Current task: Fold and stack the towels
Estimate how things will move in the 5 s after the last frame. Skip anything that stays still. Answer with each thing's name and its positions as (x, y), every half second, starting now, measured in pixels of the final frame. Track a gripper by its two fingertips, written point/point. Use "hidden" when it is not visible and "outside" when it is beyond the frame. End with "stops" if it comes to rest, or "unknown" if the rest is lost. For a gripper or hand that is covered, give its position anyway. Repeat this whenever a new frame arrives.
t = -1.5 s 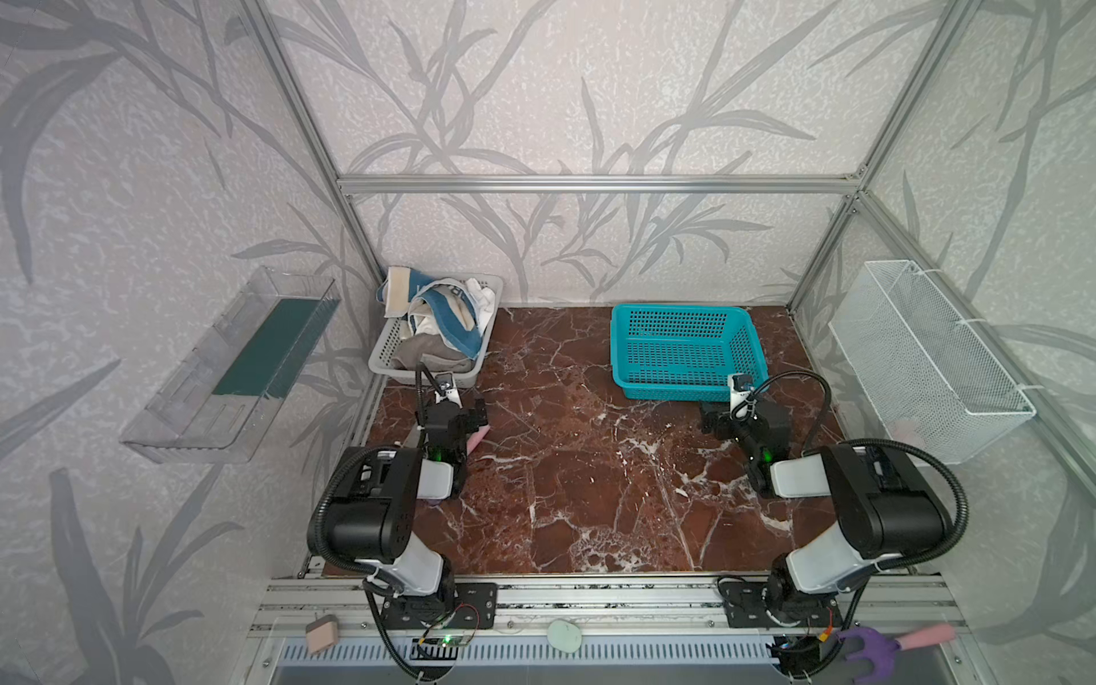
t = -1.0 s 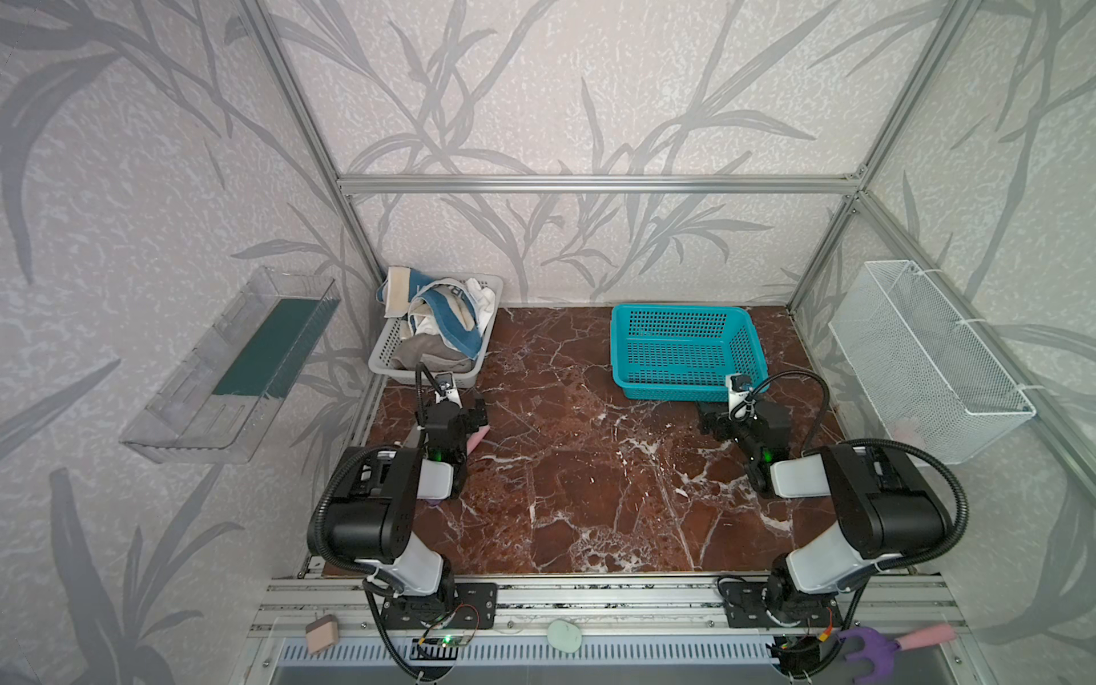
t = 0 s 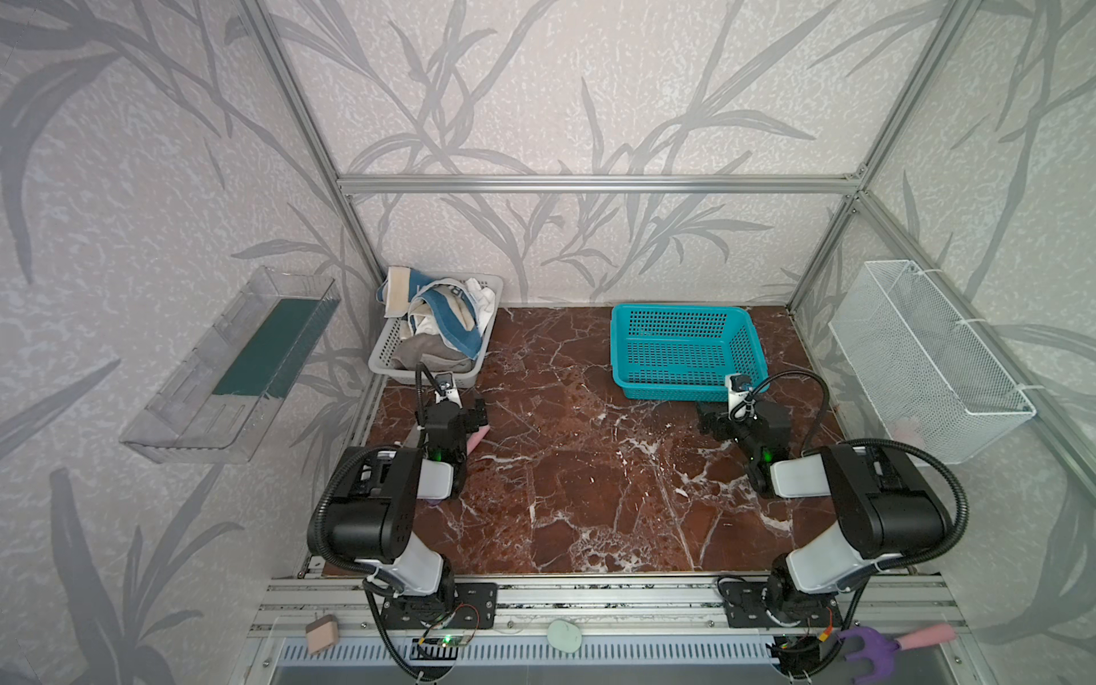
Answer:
blue and cream Doraemon towel: (435, 308) (435, 308) (435, 308) (435, 311) (436, 307) (437, 311) (435, 333) (430, 338) (419, 339) (443, 321) (490, 310)
robot's left gripper: (432, 399)/(473, 394) (425, 399)/(467, 392) (422, 318)/(466, 309) (436, 321)/(469, 310) (450, 312)/(450, 312) (428, 264)/(428, 264) (420, 348)/(442, 337) (448, 334)/(471, 329) (459, 331)/(475, 326) (461, 284)/(461, 284) (465, 222)/(465, 222)
robot's right gripper: (697, 403)/(735, 396) (697, 403)/(735, 396) (719, 342)/(755, 340) (632, 375)/(662, 365) (612, 372)/(636, 363) (616, 378)/(640, 369) (612, 390)/(636, 384) (602, 393)/(624, 388) (600, 395)/(623, 390) (603, 393)/(625, 387) (617, 394)/(639, 389)

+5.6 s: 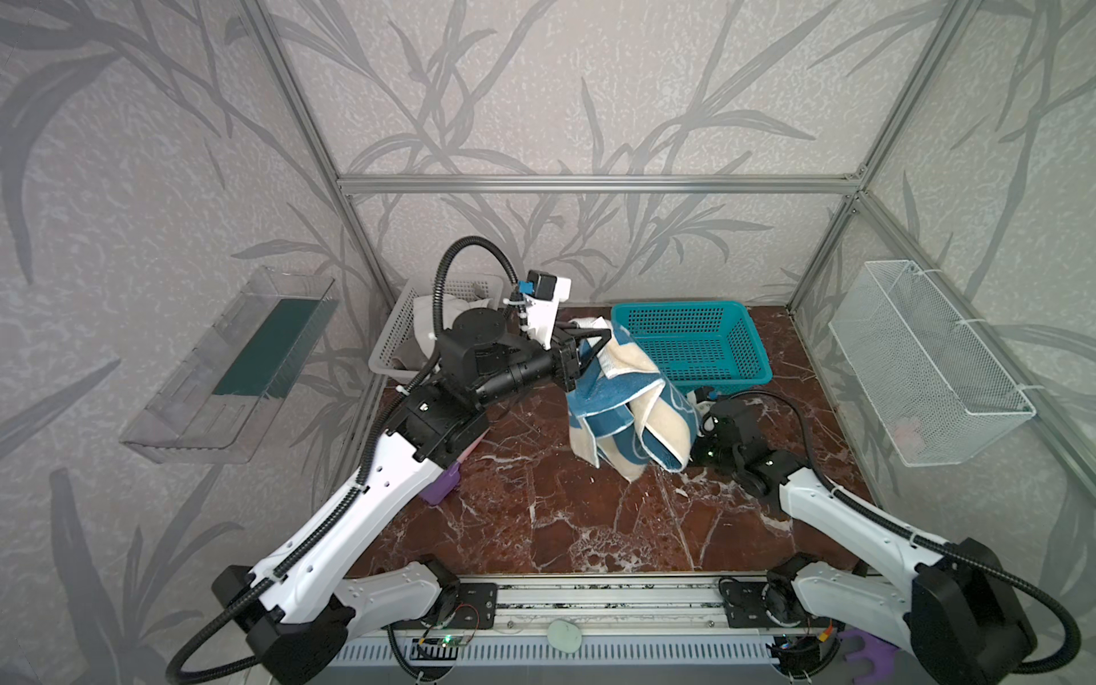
blue and cream Doraemon towel: (628, 402) (603, 435) (603, 435) (602, 436) (600, 437) (601, 439) (609, 442) (615, 440) (621, 432) (611, 449) (608, 462)
robot's left gripper: (604, 328)/(609, 331) (523, 400)/(551, 401) (525, 433)/(548, 433) (516, 464)/(542, 459) (526, 463)/(542, 459) (542, 426)/(556, 426) (571, 435)/(590, 439) (540, 463)/(562, 465) (559, 430)/(559, 430) (497, 472)/(516, 465) (529, 424)/(549, 424)
robot's right gripper: (659, 440)/(680, 440) (659, 400)/(677, 404) (660, 400)/(679, 400) (567, 423)/(591, 407) (531, 436)/(553, 417) (579, 408)/(580, 408) (647, 443)/(648, 443) (658, 431)/(659, 431) (688, 403)/(689, 403) (699, 447)/(700, 447) (700, 473)/(701, 473)

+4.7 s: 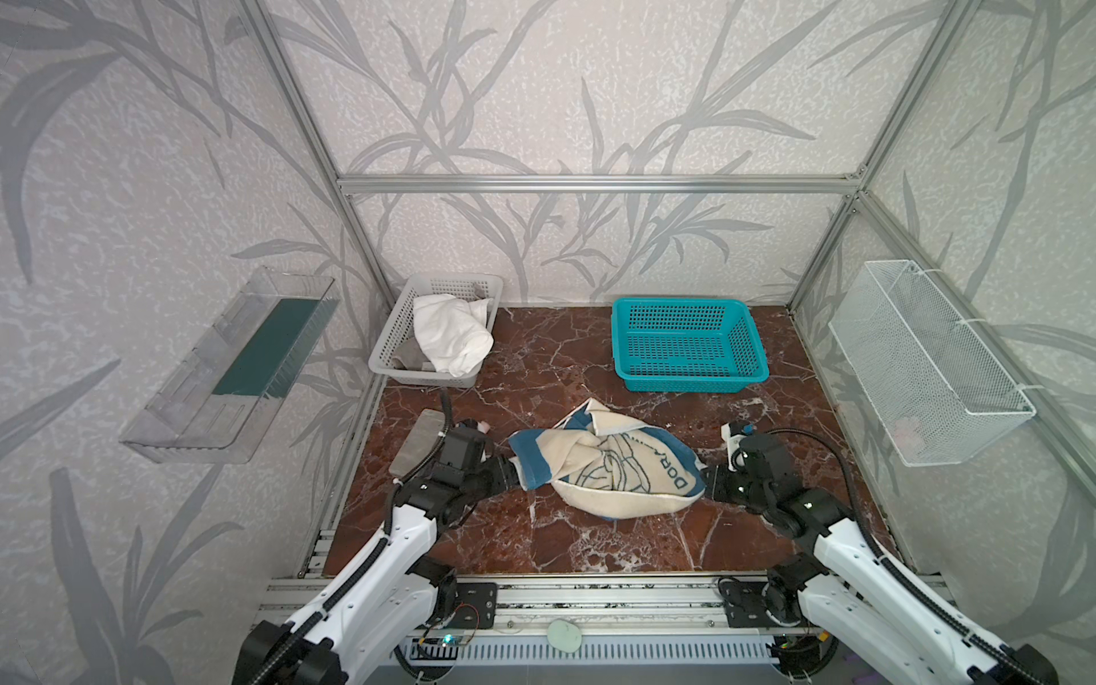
blue and cream Doraemon towel: (608, 462) (608, 462) (608, 462) (606, 455) (613, 440) (629, 420) (650, 377) (658, 367) (630, 409) (591, 421) (577, 399)
teal plastic basket: (687, 341) (687, 341) (687, 341) (687, 341) (703, 338) (719, 336) (721, 336) hidden (721, 336) stops
robot's left gripper: (493, 477)/(514, 469) (563, 409)/(582, 412) (589, 431)/(606, 428) (607, 414)/(607, 414) (621, 357)/(621, 357) (639, 360)/(639, 360) (594, 300)/(594, 300) (496, 253)/(496, 253) (488, 251)/(488, 251) (498, 275)/(498, 275) (501, 290)/(501, 290)
robot's right gripper: (702, 474)/(703, 474) (699, 472)/(700, 472) (695, 469)/(696, 469) (689, 452)/(690, 452) (691, 416)/(691, 417) (718, 406)/(719, 406) (754, 355)/(756, 355) (870, 282)/(872, 281) (845, 264)/(846, 263) (692, 264)/(693, 264) (643, 279)/(644, 279)

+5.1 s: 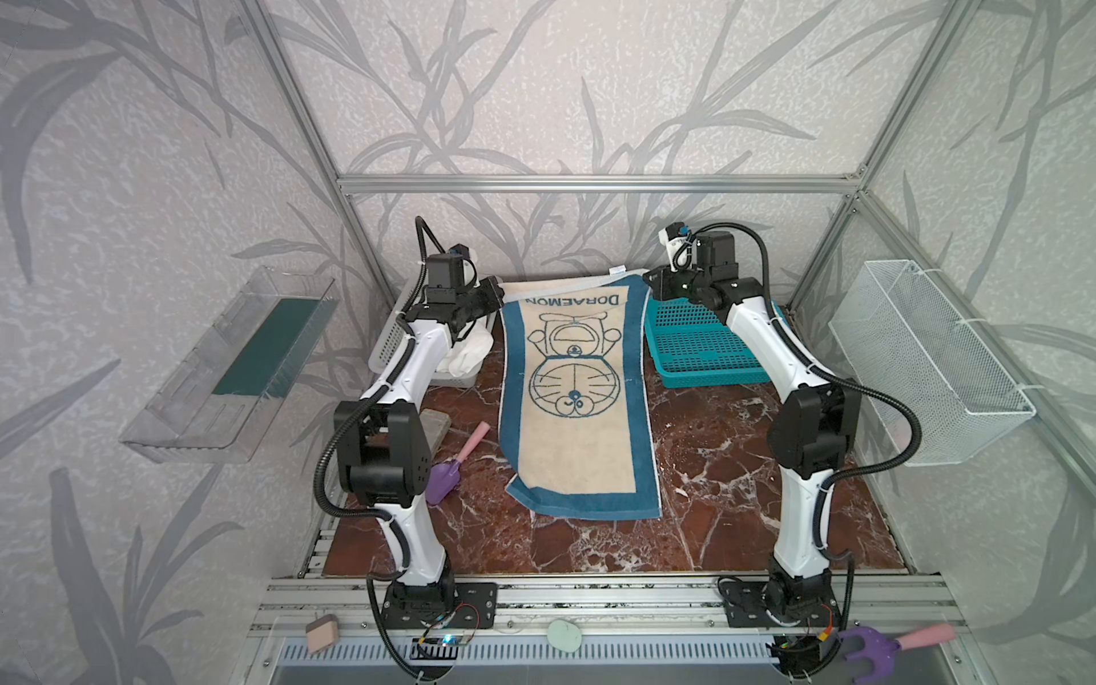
blue and cream Doraemon towel: (577, 396) (580, 367) (577, 345) (578, 365) (576, 379) (573, 397) (572, 416) (577, 437) (591, 448) (596, 456) (596, 457)
robot's left gripper: (504, 290)/(504, 290) (485, 247)/(485, 247) (403, 199)/(403, 199) (438, 201)/(438, 201) (485, 251)/(485, 251) (496, 298)/(496, 298) (521, 386)/(521, 386) (530, 426)/(530, 426) (524, 435)/(524, 435) (505, 417)/(505, 417) (531, 464)/(531, 464)
robot's right gripper: (645, 276)/(646, 276) (683, 240)/(684, 240) (788, 205)/(790, 204) (744, 197)/(745, 196) (651, 237)/(652, 237) (633, 272)/(634, 272) (622, 384)/(623, 384) (634, 435)/(635, 435) (653, 433)/(653, 433) (669, 414)/(670, 413) (676, 444)/(677, 444)

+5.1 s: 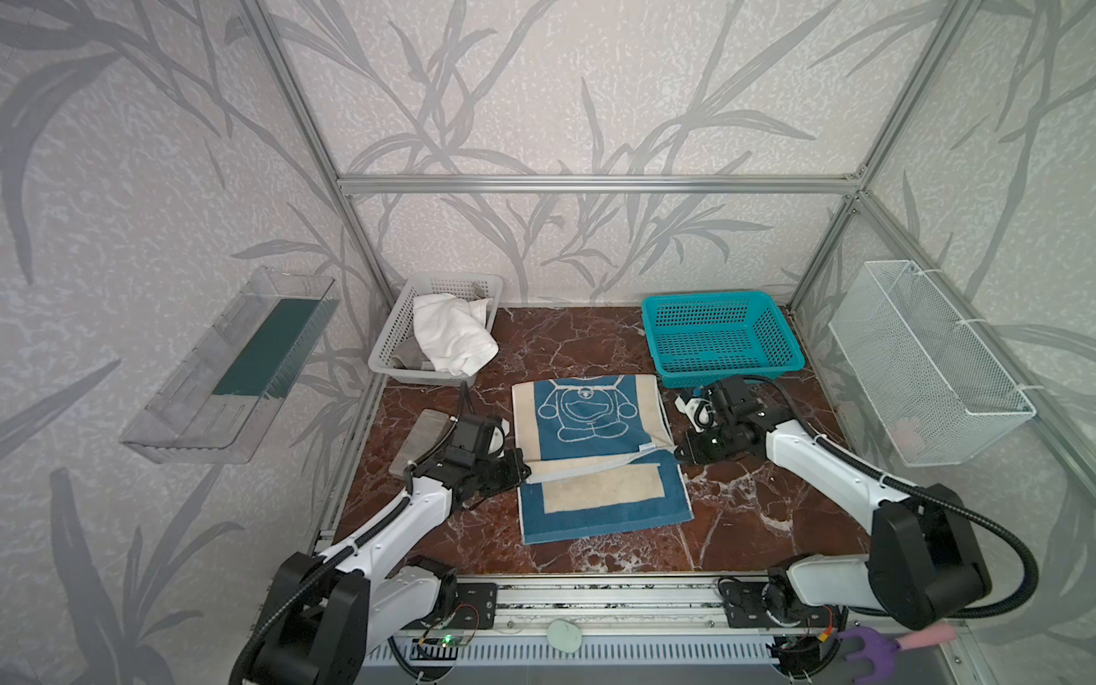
robot's left gripper: (530, 471)/(530, 471) (529, 479)/(529, 479) (525, 458)/(525, 458) (528, 494)/(528, 494) (523, 456)/(523, 456) (519, 478)/(519, 478) (522, 494)/(522, 494) (516, 470)/(516, 470) (514, 507)/(514, 507) (499, 490)/(499, 490) (497, 461)/(497, 461)
robot's right gripper: (676, 454)/(677, 454) (678, 478)/(679, 478) (685, 453)/(686, 453) (677, 491)/(678, 491) (673, 456)/(673, 456) (682, 478)/(683, 478) (678, 495)/(679, 495) (685, 470)/(686, 470) (680, 511)/(681, 511) (652, 470)/(653, 470) (658, 446)/(659, 446)

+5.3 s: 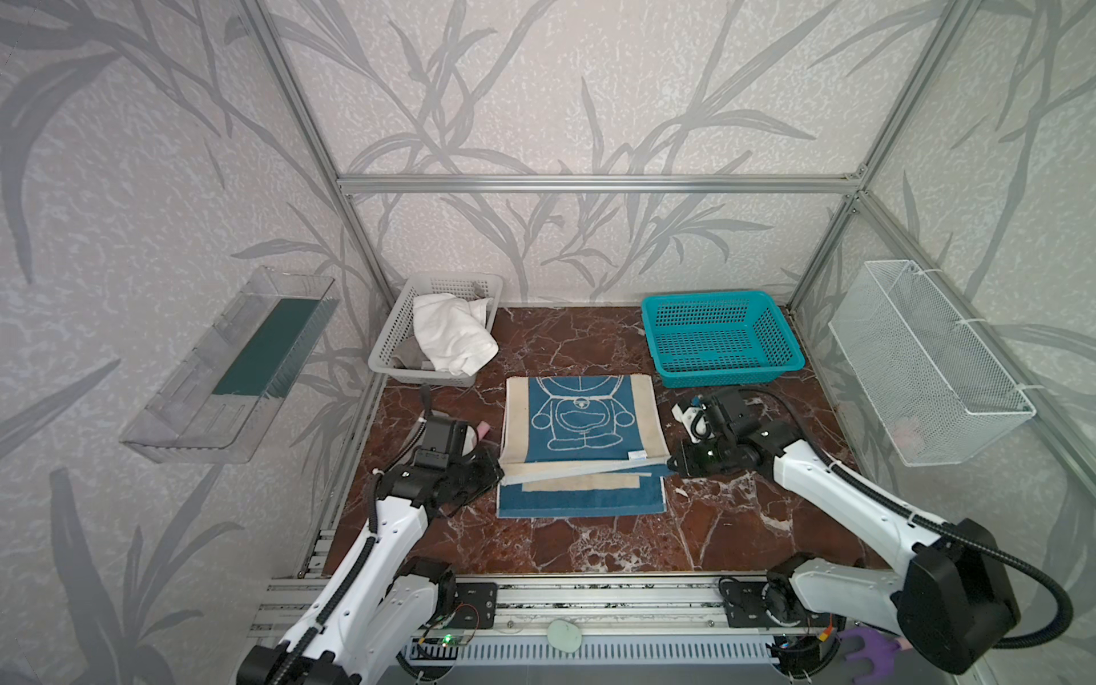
blue and cream Doraemon towel: (582, 445) (579, 452) (579, 452) (579, 452) (579, 454) (579, 455) (579, 456) (571, 462) (599, 485) (610, 493) (610, 493)
robot's left gripper: (502, 473)/(502, 473) (487, 504)/(497, 496) (513, 471)/(525, 467) (550, 464)/(561, 462) (549, 465)/(561, 463) (511, 469)/(527, 465) (493, 491)/(496, 490) (502, 505)/(520, 500) (497, 533)/(517, 529) (509, 430)/(528, 422) (520, 421)/(537, 412)
robot's right gripper: (671, 464)/(672, 464) (663, 492)/(682, 493) (662, 479)/(682, 480) (644, 484)/(663, 482) (645, 500)/(647, 499) (654, 523)/(668, 518) (619, 497)/(632, 492) (614, 503)/(625, 500) (647, 536)/(659, 533) (674, 424)/(691, 428) (666, 420)/(681, 426)

